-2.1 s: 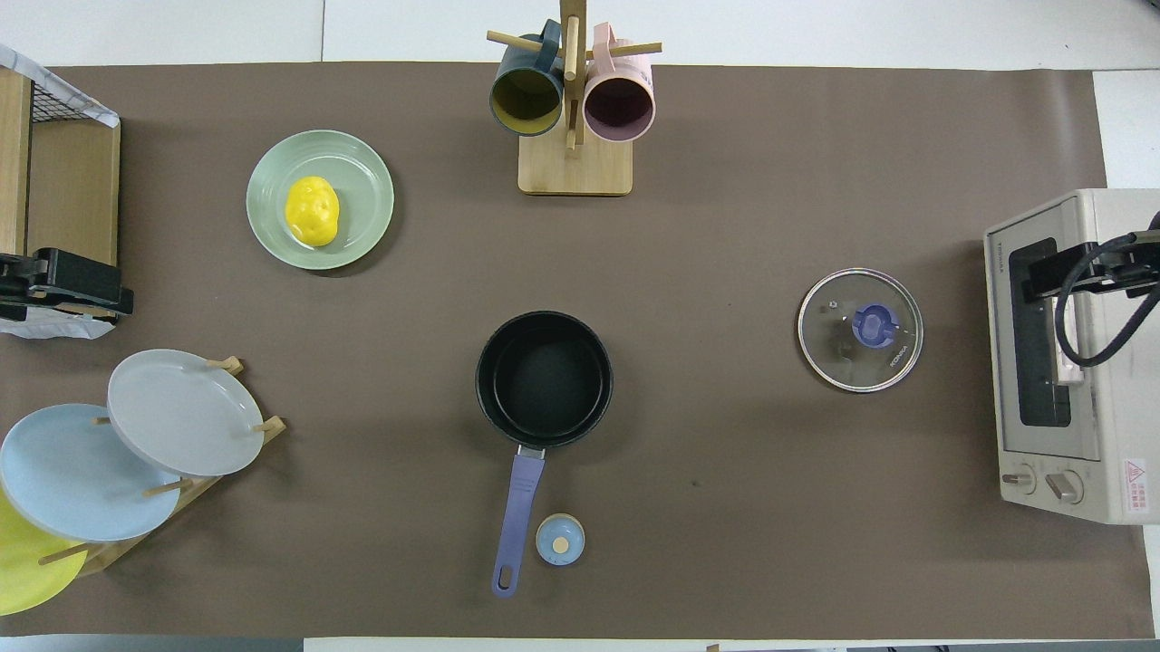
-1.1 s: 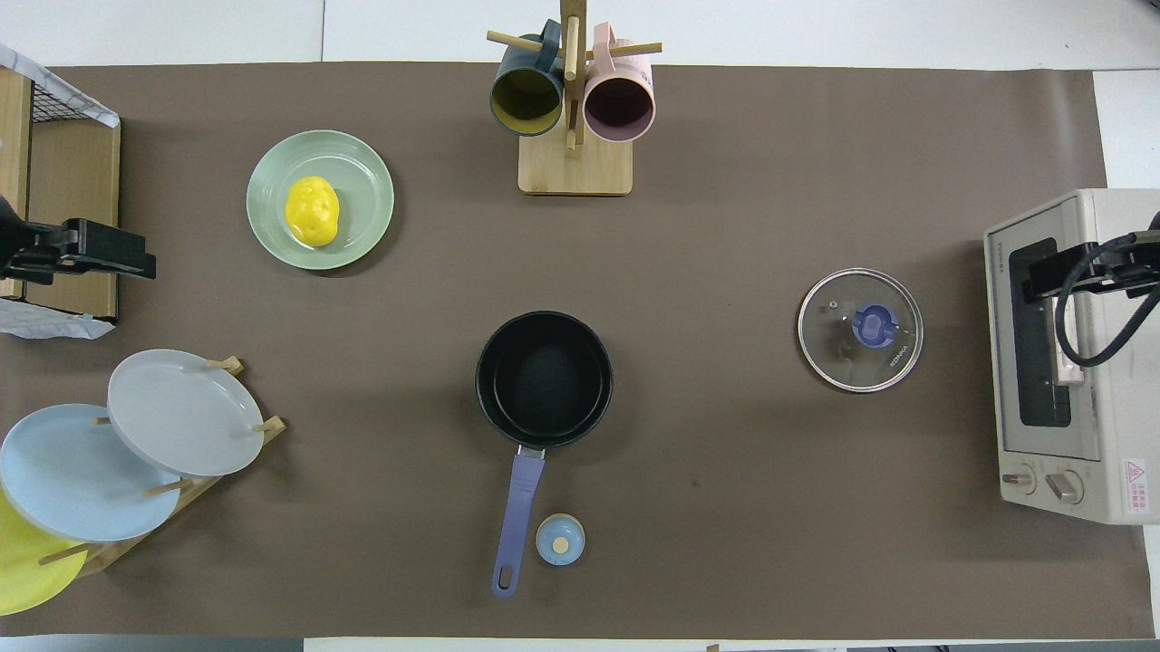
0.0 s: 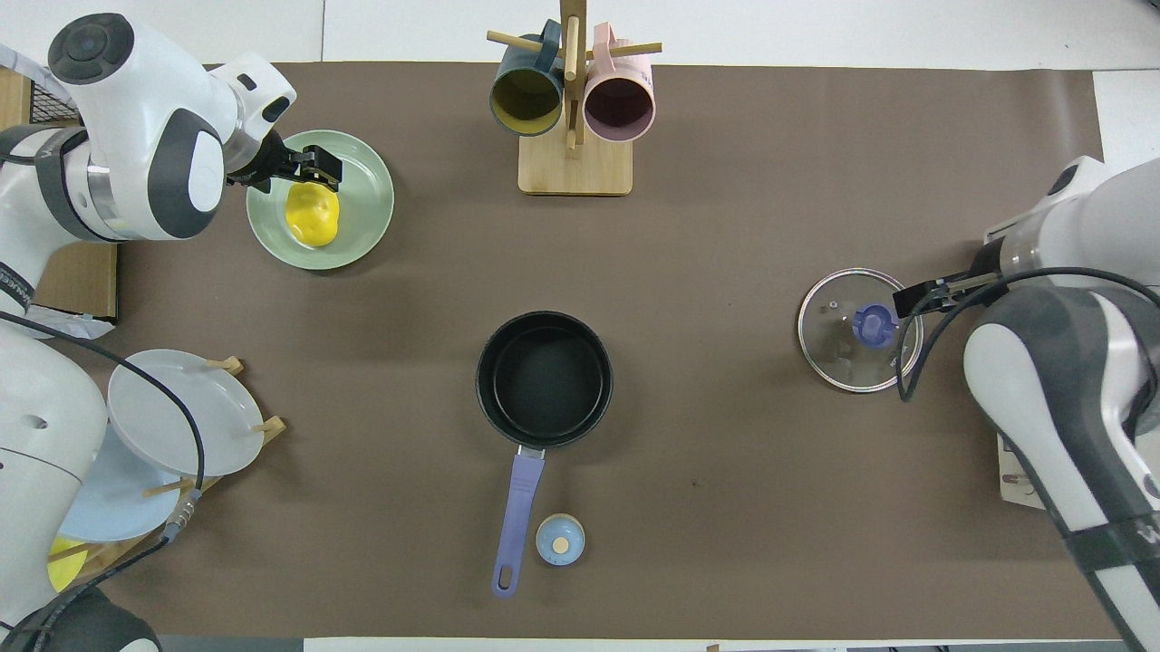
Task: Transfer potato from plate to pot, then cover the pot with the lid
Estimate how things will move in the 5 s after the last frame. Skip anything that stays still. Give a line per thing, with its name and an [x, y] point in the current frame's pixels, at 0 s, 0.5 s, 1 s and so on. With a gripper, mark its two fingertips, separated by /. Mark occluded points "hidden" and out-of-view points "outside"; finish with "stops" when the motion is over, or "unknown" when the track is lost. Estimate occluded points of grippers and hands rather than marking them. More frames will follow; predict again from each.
yellow potato: [312, 210] [312, 210] [311, 210] [293, 203] [407, 285] [513, 380] [543, 397] stops
glass lid with blue knob: [859, 330] [859, 330] [859, 330] [859, 330] [859, 330] [862, 331] [860, 316] [815, 307] [801, 307] [762, 312] [658, 346]
robot's left gripper: [330, 182]/[268, 184] [334, 193]/[272, 194] [325, 188]/[285, 190] [311, 177]/[262, 187] [501, 304]/[450, 310] [553, 364]/[508, 366] [562, 371]/[520, 372] [564, 383]/[522, 384] [570, 374]/[505, 376] [400, 273]/[313, 285] [186, 267]/[96, 274]
robot's right gripper: [986, 290]/[909, 305] [914, 305]/[849, 324] [905, 314]/[842, 333] [903, 315]/[841, 335] [898, 320]/[843, 339] [891, 323]/[850, 338] [901, 312]/[859, 329] [850, 295]/[804, 314] [838, 295]/[791, 314] [813, 299]/[764, 316] [694, 339]/[641, 349]

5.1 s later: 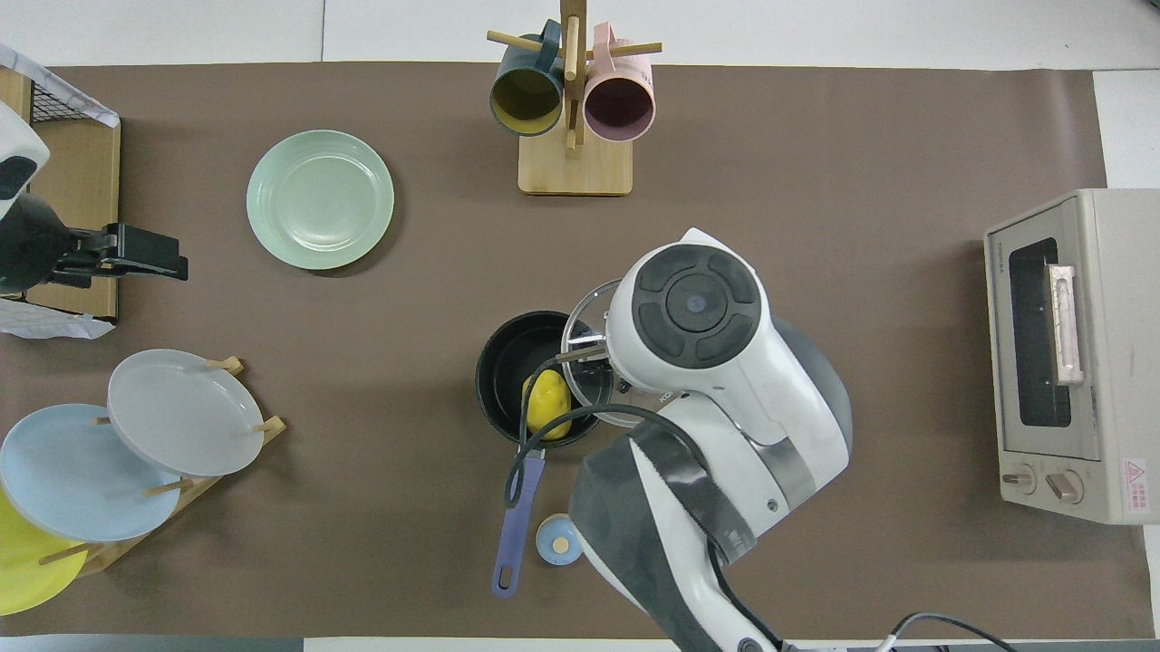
glass lid with blue knob: [636, 353] hidden hidden hidden hidden hidden hidden hidden hidden [542, 389] [542, 389]
robot's left gripper: [175, 266]/[85, 275] [146, 269]/[50, 277] [137, 271]/[37, 277] stops
robot's right gripper: [670, 348]/[617, 357] [564, 384]/[511, 391] [561, 383]/[510, 390] [562, 385]/[513, 392] [564, 387]/[514, 393] [564, 387]/[515, 393] [566, 387]/[517, 393] [571, 390]/[517, 397] [579, 387]/[507, 396] [646, 320]/[564, 326] [912, 228]/[814, 241]

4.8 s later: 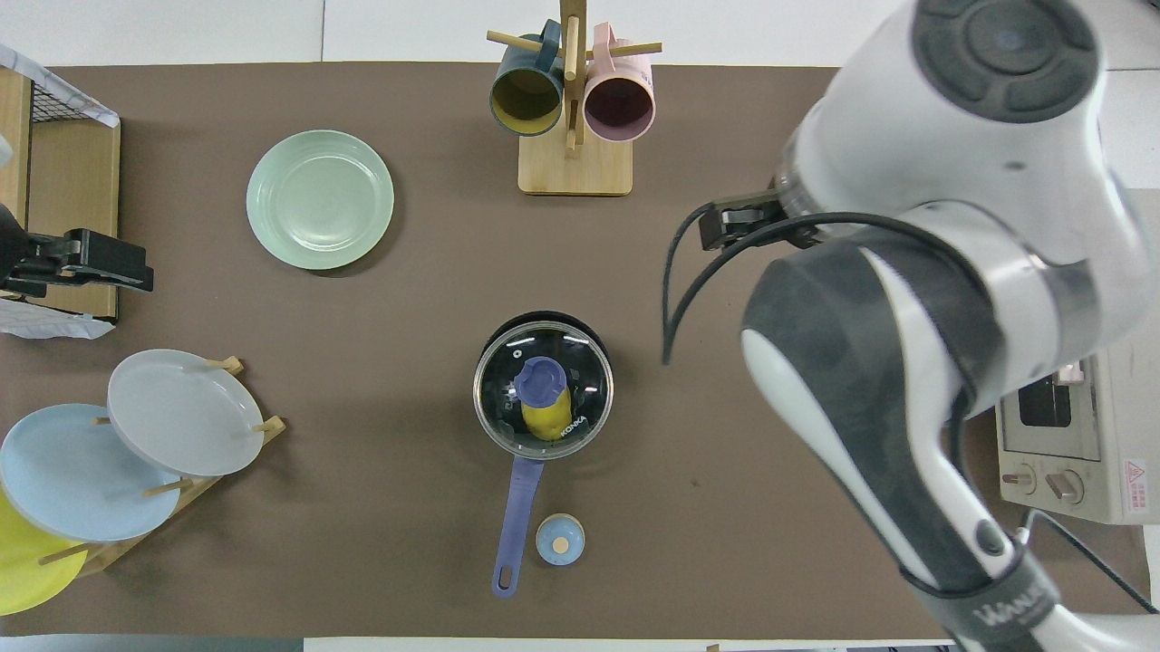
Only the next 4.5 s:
robot's right gripper: [805, 236]/[713, 247] [1023, 246]/[918, 251] [1068, 289]/[965, 288] [1071, 308]/[971, 310] [1091, 306]/[993, 310] [1096, 316]/[999, 321] [1101, 312]/[1003, 317] [1095, 295]/[999, 300] [1097, 287]/[1000, 291] [1098, 283]/[1000, 288]

